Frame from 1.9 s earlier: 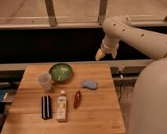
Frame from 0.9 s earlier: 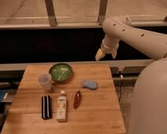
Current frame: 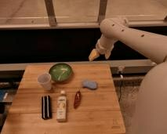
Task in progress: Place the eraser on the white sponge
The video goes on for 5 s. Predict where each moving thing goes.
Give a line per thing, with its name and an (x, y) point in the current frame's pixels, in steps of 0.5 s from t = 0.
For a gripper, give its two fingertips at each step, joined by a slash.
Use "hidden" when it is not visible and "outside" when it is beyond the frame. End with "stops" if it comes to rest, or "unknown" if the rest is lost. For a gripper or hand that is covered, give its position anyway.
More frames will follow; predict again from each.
robot's right gripper: (90, 61)/(105, 58) (69, 66)/(82, 61) (70, 66)/(83, 61) (65, 69)/(78, 63) (56, 80)/(69, 73) (46, 86)/(58, 78) (47, 86)/(59, 78) (39, 98)/(51, 89) (37, 102)/(49, 92) (39, 103)/(51, 94) (40, 103)/(52, 94)

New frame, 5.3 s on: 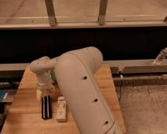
black eraser with white stripes: (47, 108) (47, 108) (47, 108) (47, 108) (47, 108) (48, 108) (49, 105) (56, 97) (65, 88) (68, 81) (78, 83)
white labelled bottle: (62, 107) (62, 107) (62, 107) (62, 107) (62, 107) (62, 107) (63, 107) (67, 105) (74, 101) stops
red chili pepper: hidden hidden hidden hidden hidden hidden hidden (79, 99) (80, 98) (82, 97) (82, 97)
robot's right gripper: (40, 103)/(52, 94) (40, 104)/(52, 95) (37, 107)/(50, 97) (35, 110)/(48, 100) (38, 108)/(47, 101) (44, 104)/(45, 103) (45, 100)/(46, 100) (49, 91)/(50, 90) (60, 83)/(61, 82) (64, 75)/(65, 74) (74, 75)/(75, 75)

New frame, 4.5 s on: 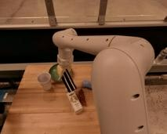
black eraser with white stripes: (68, 81) (78, 83) (81, 84) (83, 83) (87, 80) (92, 76) (91, 77) (90, 80) (91, 81) stops
robot's right gripper: (64, 75)/(65, 74) (74, 75)/(75, 75) (77, 77)/(78, 76) (78, 77)/(78, 76) (85, 70)/(86, 70) (90, 69)/(91, 69) (89, 72)/(90, 72) (89, 75)/(90, 75) (88, 76)/(92, 76) (84, 76)/(96, 75) (83, 75)/(95, 75)

